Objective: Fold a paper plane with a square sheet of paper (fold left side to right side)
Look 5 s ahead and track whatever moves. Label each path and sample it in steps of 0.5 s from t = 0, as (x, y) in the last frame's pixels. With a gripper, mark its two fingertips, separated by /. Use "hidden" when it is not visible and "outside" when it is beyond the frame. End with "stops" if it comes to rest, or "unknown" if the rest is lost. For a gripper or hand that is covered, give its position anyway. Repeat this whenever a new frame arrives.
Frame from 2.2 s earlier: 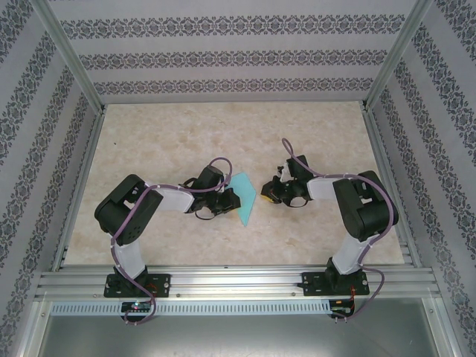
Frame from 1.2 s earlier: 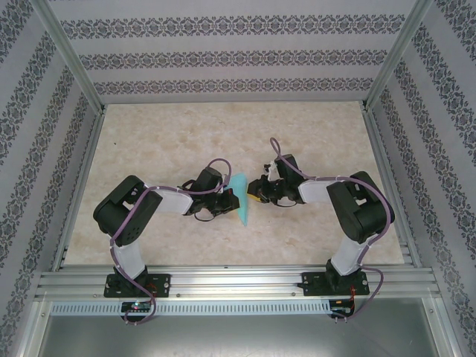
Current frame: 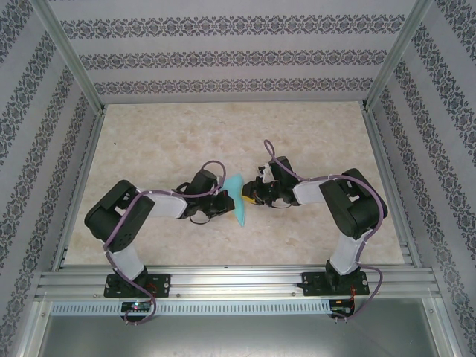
robot's left gripper: (234, 207)/(234, 207) (231, 194)/(234, 192) (231, 193)/(236, 189) (233, 190)/(237, 187) (233, 190)/(237, 187) (235, 189)/(238, 187) (236, 189)/(236, 189) (230, 190)/(230, 190) (227, 190)/(227, 190) stops
robot's right gripper: (240, 195)/(242, 197) (238, 194)/(240, 196) (238, 194)/(240, 197) (237, 194)/(240, 197) (237, 195)/(240, 197) (237, 195)/(239, 198) (237, 195)/(239, 198) (237, 195)/(240, 198) (236, 199)/(240, 201) (233, 204)/(236, 206) (233, 208)/(236, 210)

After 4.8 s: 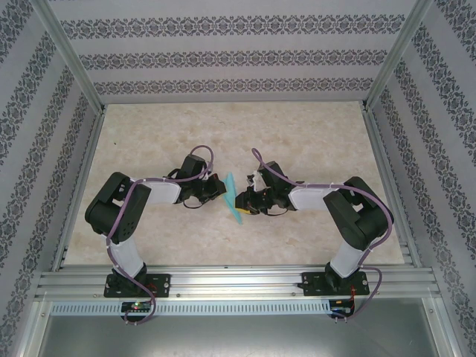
robot's left gripper: (225, 191)/(226, 191) (224, 192)/(224, 192) (224, 193)/(225, 193) (226, 191)/(226, 191) (227, 190)/(227, 190) (228, 190)/(228, 190) (228, 189)/(228, 189) (229, 189)/(230, 188) (226, 189)/(228, 188) (229, 183)/(233, 181) (240, 191)/(243, 189)
robot's right gripper: (233, 208)/(236, 209) (233, 208)/(236, 210) (233, 208)/(236, 210) (232, 210)/(235, 211) (233, 212)/(236, 214) (233, 214)/(237, 216) (233, 215)/(237, 216) (234, 215)/(237, 217) (238, 216)/(239, 216) stops

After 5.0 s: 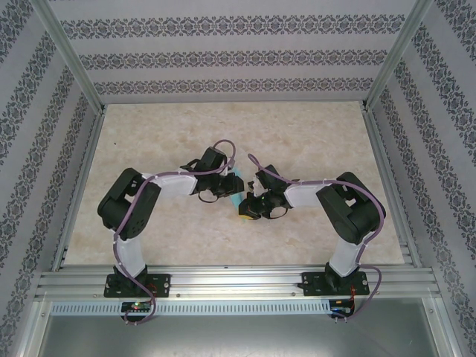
robot's left gripper: (240, 191)/(243, 189) (240, 193)/(244, 191) (241, 191)/(245, 190) (241, 191)/(245, 190) (242, 191)/(245, 190) (242, 191)/(245, 190) (242, 191)/(245, 190) (240, 185)/(244, 183) (241, 172)/(246, 170) (232, 156)/(237, 154) (235, 166)/(240, 165)
robot's right gripper: (238, 216)/(239, 217) (238, 216)/(239, 217) (237, 206)/(238, 206) (240, 209)/(241, 209) (242, 218)/(243, 219) (247, 212)/(248, 212) (240, 214)/(241, 215) stops

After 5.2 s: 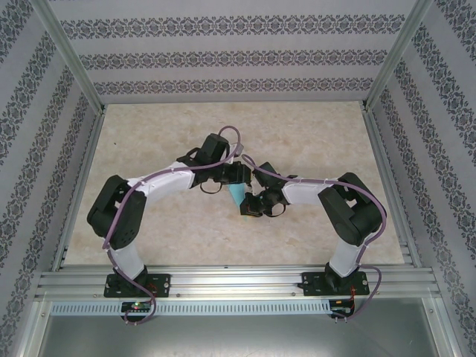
robot's left gripper: (246, 177)/(250, 177) (250, 179)/(254, 179) (241, 179)/(245, 177) (244, 176)/(248, 175) (243, 181)/(247, 180) (243, 181)/(247, 180) (243, 181)/(247, 180) (243, 181)/(247, 180) (244, 182)/(248, 180) (243, 177)/(249, 175) (199, 167)/(210, 162)
robot's right gripper: (241, 215)/(242, 216) (243, 216)/(243, 216) (243, 216)/(243, 216) (242, 216)/(243, 216) (243, 215)/(243, 216) (244, 203)/(244, 203) (243, 192)/(243, 192) (242, 196)/(242, 196) (242, 208)/(243, 209) (255, 199)/(260, 201) (247, 198)/(258, 198)

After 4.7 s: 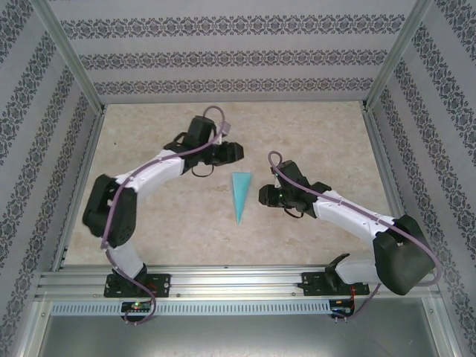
light blue paper plane: (241, 192) (241, 193) (245, 193) (248, 194) (248, 194) (248, 195) (248, 195) (250, 194) (255, 192) stops
robot's left gripper: (236, 158)/(244, 156) (187, 185)/(198, 181) (178, 191)/(191, 185) (177, 192)/(190, 186) (173, 192)/(191, 183) (171, 195)/(193, 185) stops
robot's right gripper: (260, 197)/(268, 198) (240, 199)/(253, 199) (253, 201)/(256, 201) (261, 195)/(269, 196) (237, 202)/(250, 199) (238, 207)/(251, 203) (241, 206)/(251, 203) (248, 204)/(252, 203) (260, 196)/(260, 196) (258, 203)/(261, 203) (258, 205)/(258, 205)

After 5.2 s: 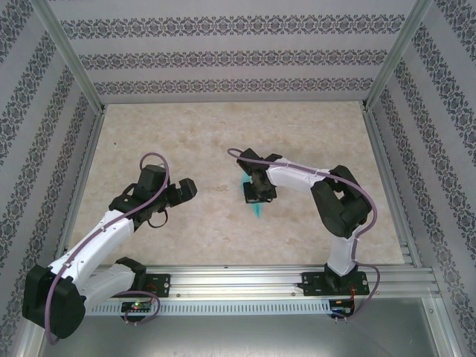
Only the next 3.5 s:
robot's left gripper: (169, 198)/(192, 188) (169, 198)/(192, 189) (169, 198)/(192, 189) (168, 196)/(191, 186) (143, 177)/(169, 166) (124, 181)/(153, 175) (127, 182)/(155, 179) (136, 170)/(162, 169)
robot's right gripper: (255, 201)/(255, 201) (252, 197)/(253, 196) (249, 196)/(253, 195) (250, 185)/(261, 183) (295, 168)/(323, 168) (322, 172)/(349, 179) (311, 158)/(337, 159) (315, 156)/(340, 158)

